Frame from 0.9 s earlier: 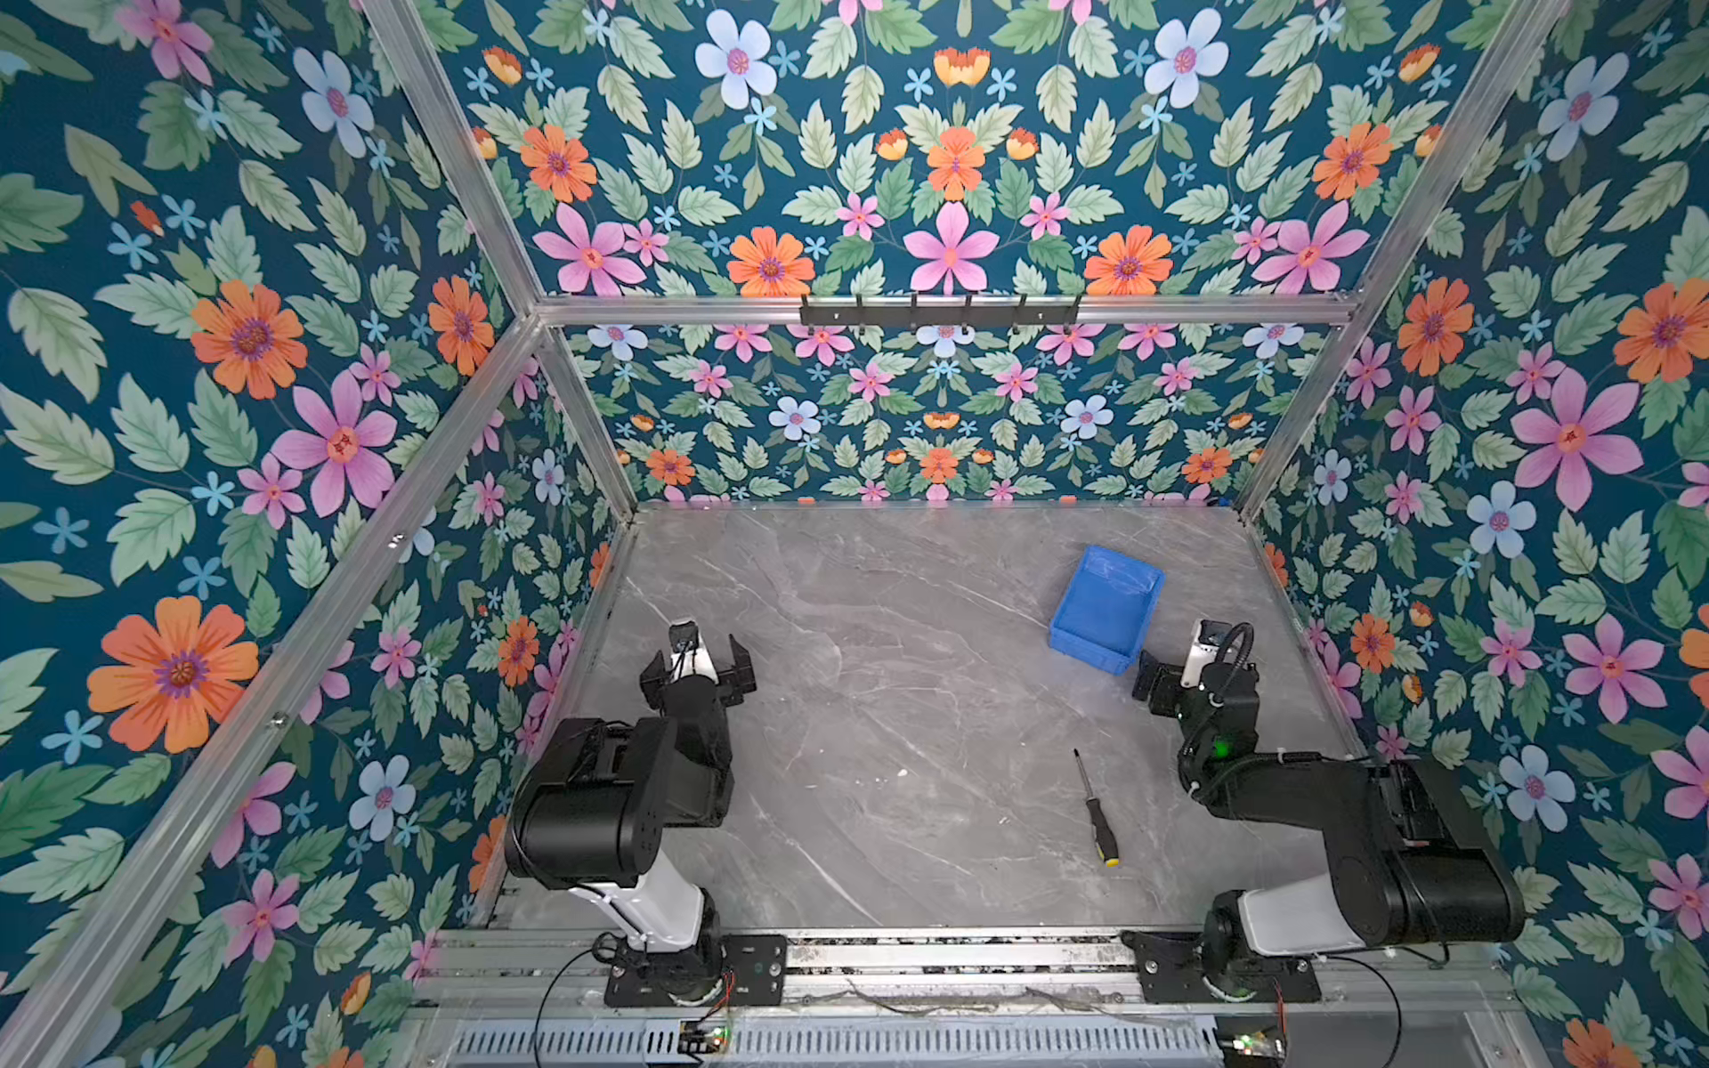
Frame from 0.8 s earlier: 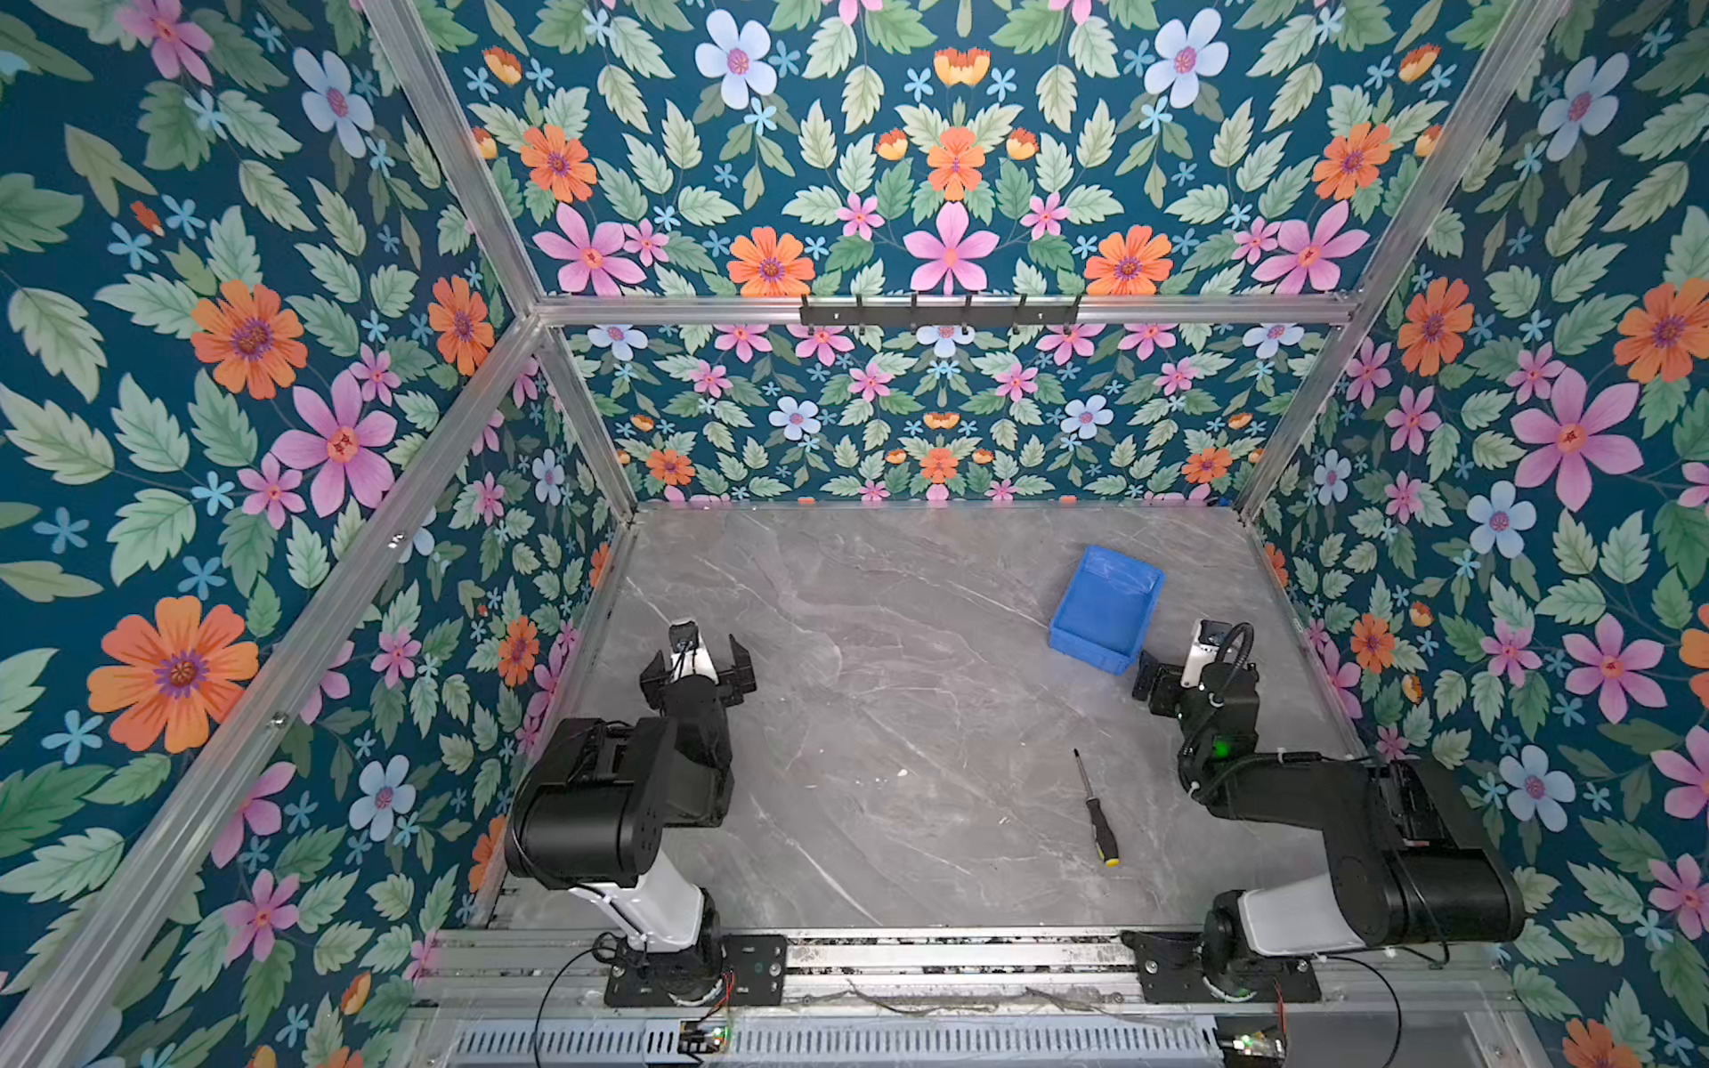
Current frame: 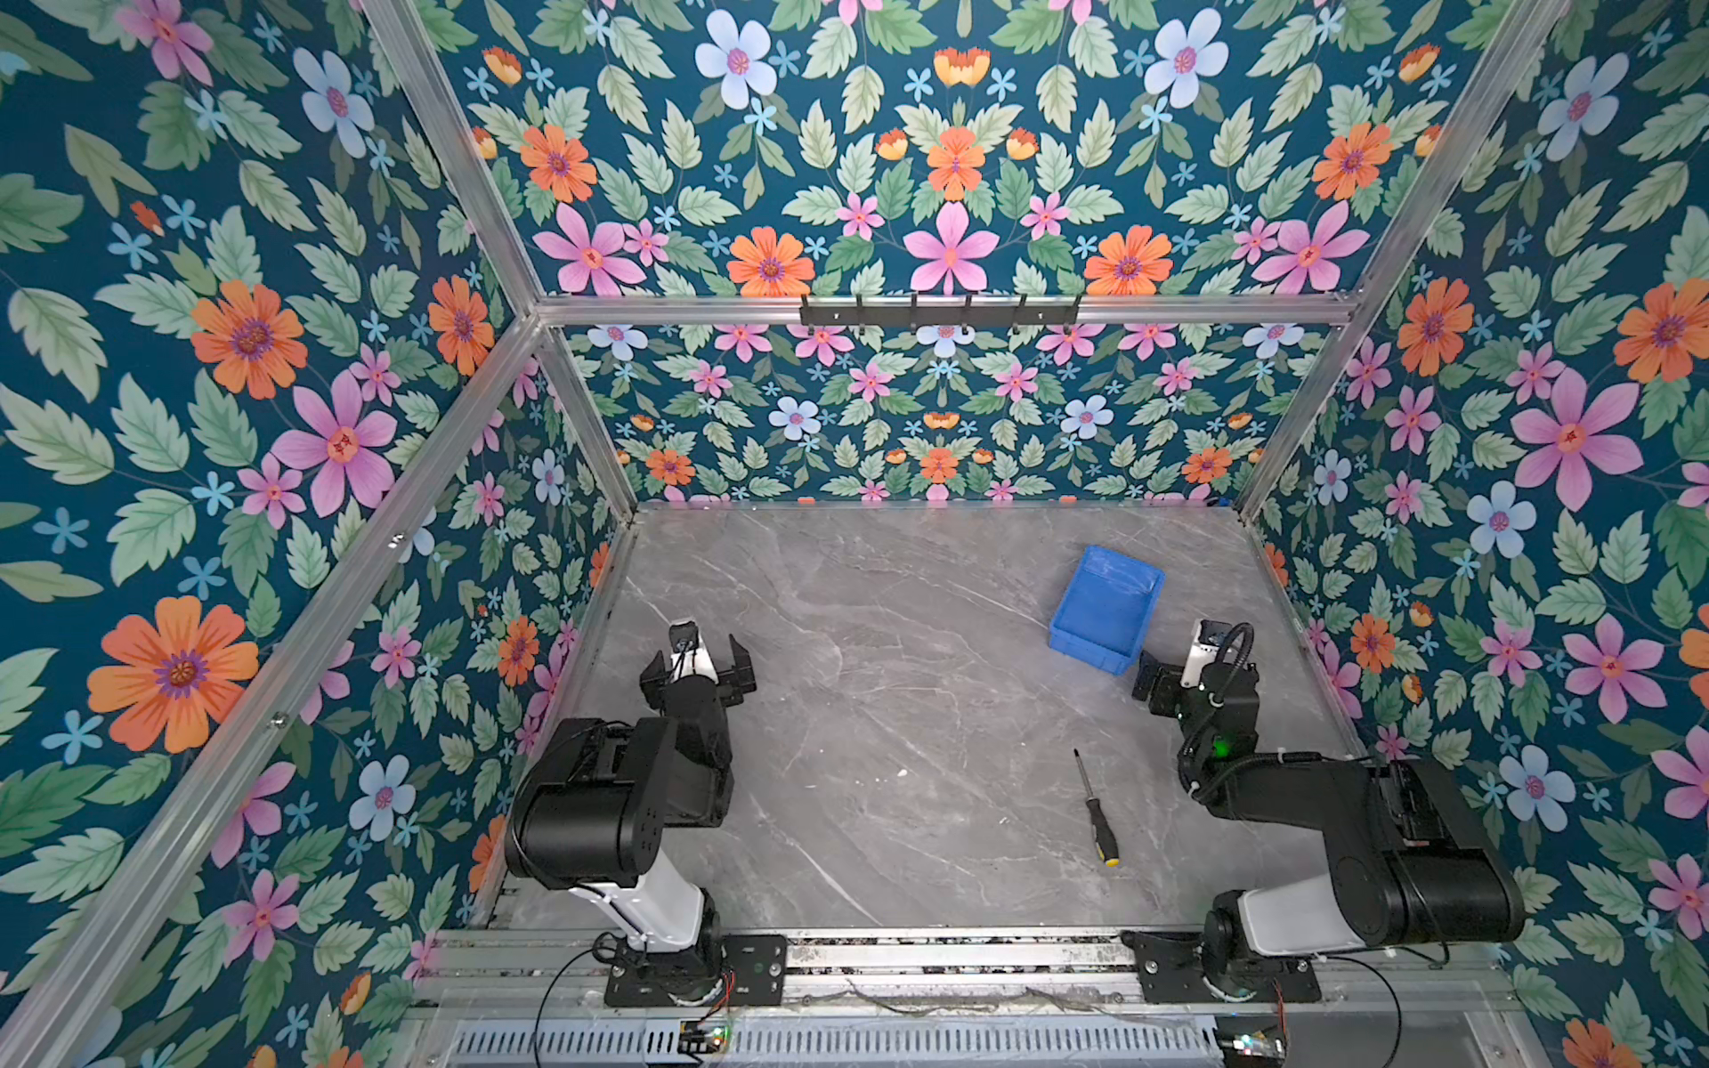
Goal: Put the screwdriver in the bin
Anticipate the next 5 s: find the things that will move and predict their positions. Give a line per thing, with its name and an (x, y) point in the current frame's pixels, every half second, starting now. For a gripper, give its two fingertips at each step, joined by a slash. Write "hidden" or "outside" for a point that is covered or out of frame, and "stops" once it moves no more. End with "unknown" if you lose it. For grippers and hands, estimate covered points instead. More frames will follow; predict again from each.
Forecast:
black and yellow screwdriver: (1098, 812) (1098, 812) (1098, 812) (1098, 812) (1098, 812) (1098, 812) (1098, 810) (1091, 787) (1089, 737) (1093, 659) (1109, 609)
left gripper: (660, 651)/(732, 633) (657, 659)/(729, 641) (678, 625)/(750, 622) (774, 617)/(830, 643) (855, 661)/(884, 724) (895, 691)/(910, 768) (900, 700)/(913, 777) (900, 698)/(913, 774) (904, 685)/(919, 758) (919, 643)/(941, 711) (938, 609)/(966, 671)
right gripper: (1143, 651)/(1212, 665) (1143, 643)/(1215, 657) (1116, 630)/(1188, 641) (1060, 684)/(1129, 686) (1068, 758)/(1133, 761) (1079, 804)/(1127, 803) (1086, 816)/(1113, 814) (1080, 797)/(1104, 796) (1078, 748)/(1102, 748) (1083, 670)/(1107, 672) (1096, 617)/(1120, 620)

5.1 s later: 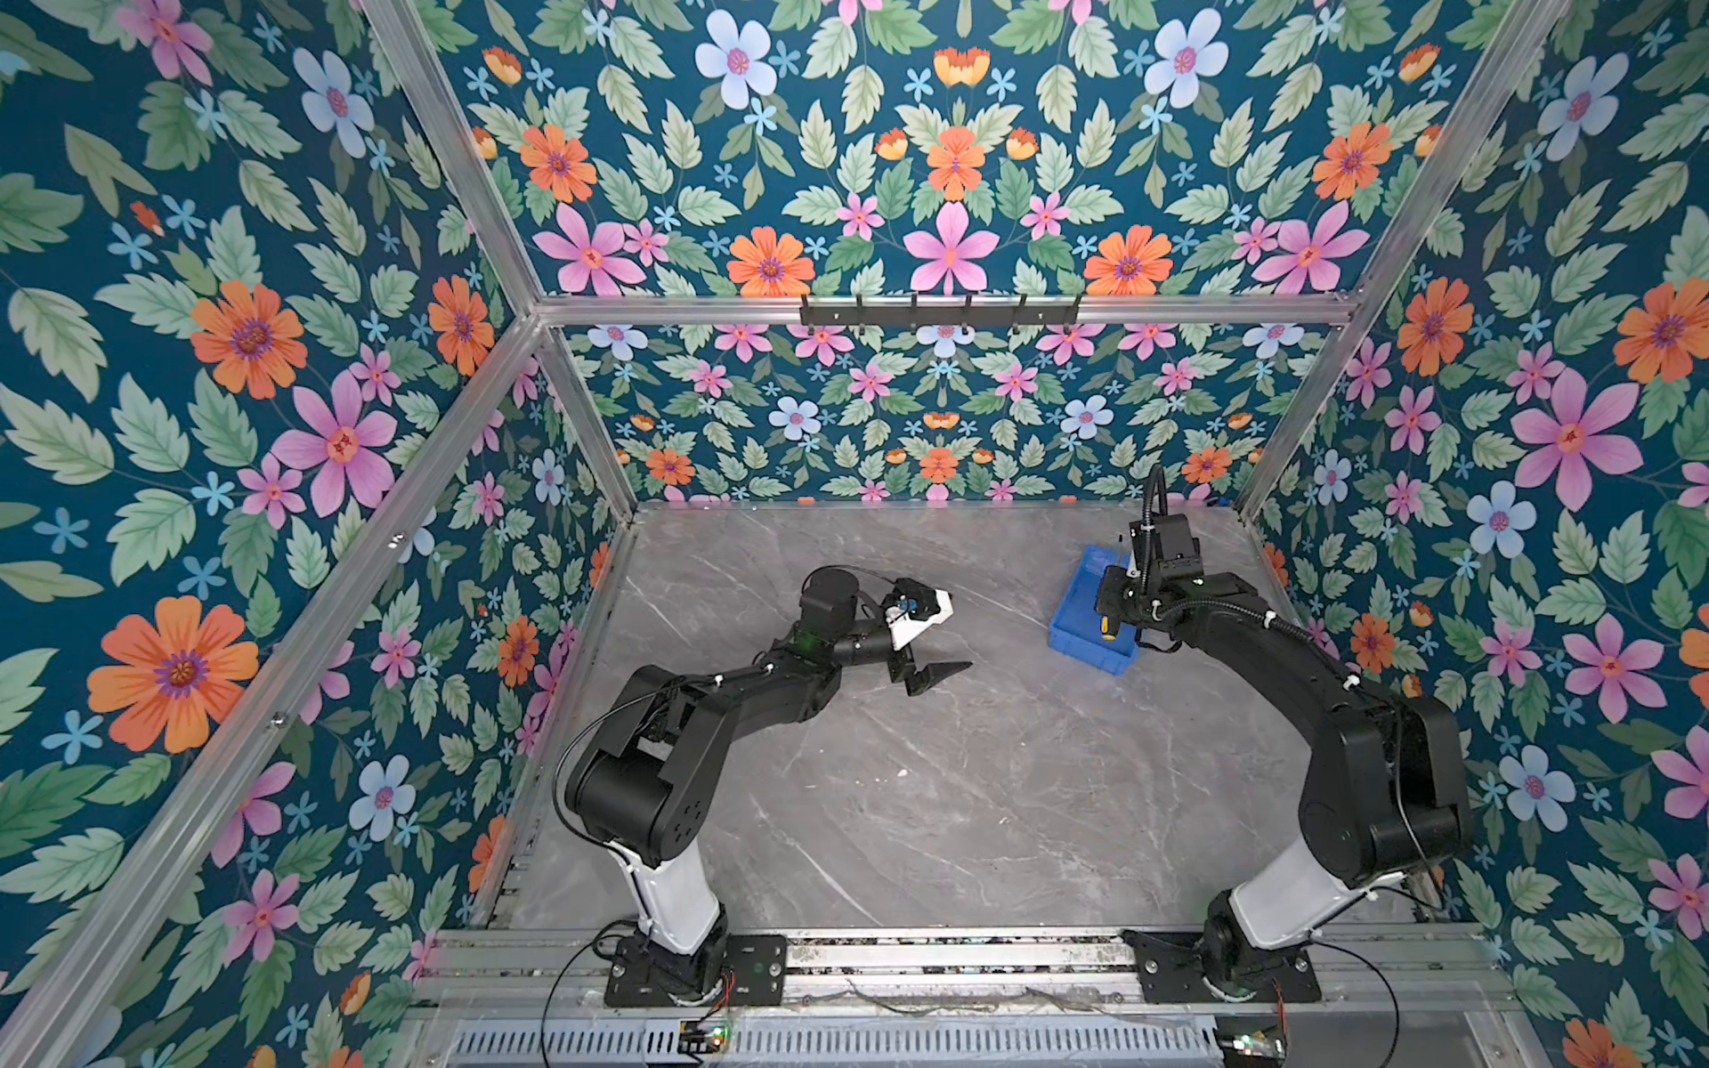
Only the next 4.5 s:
left gripper: (943, 601)/(972, 662) (953, 587)/(980, 646) (947, 592)/(974, 652) (914, 599)/(952, 654) (830, 619)/(884, 659) (746, 650)/(812, 674) (698, 654)/(771, 660) (672, 652)/(745, 643) (660, 647)/(734, 633) (660, 649)/(732, 633)
right gripper: (1100, 606)/(1124, 609) (1095, 606)/(1119, 611) (1086, 606)/(1131, 615) (1095, 596)/(1146, 608) (1106, 606)/(1170, 622) (1128, 638)/(1196, 654) (1145, 650)/(1214, 666) stops

